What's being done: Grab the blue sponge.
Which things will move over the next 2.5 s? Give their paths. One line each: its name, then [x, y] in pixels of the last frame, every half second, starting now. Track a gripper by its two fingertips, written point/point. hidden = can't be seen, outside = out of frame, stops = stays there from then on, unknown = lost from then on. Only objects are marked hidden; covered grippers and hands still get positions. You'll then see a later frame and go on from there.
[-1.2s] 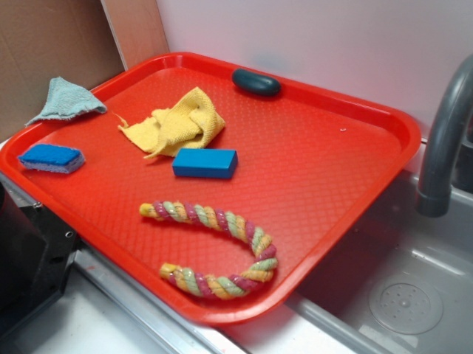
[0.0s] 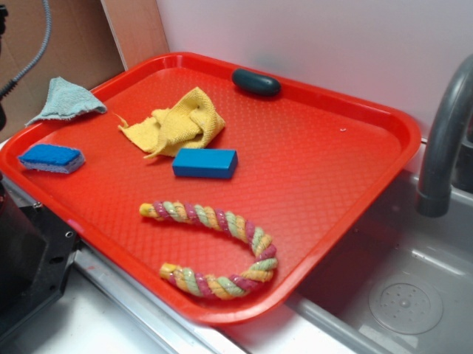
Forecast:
blue sponge: [52, 158] [52, 158] [52, 158] [54, 154] [58, 149] [31, 125]
robot's right gripper: outside/[0, 121] [4, 121]/[0, 142] [28, 133]/[19, 164] [51, 133]/[44, 162] [65, 139]/[63, 165] [48, 133]/[49, 151]

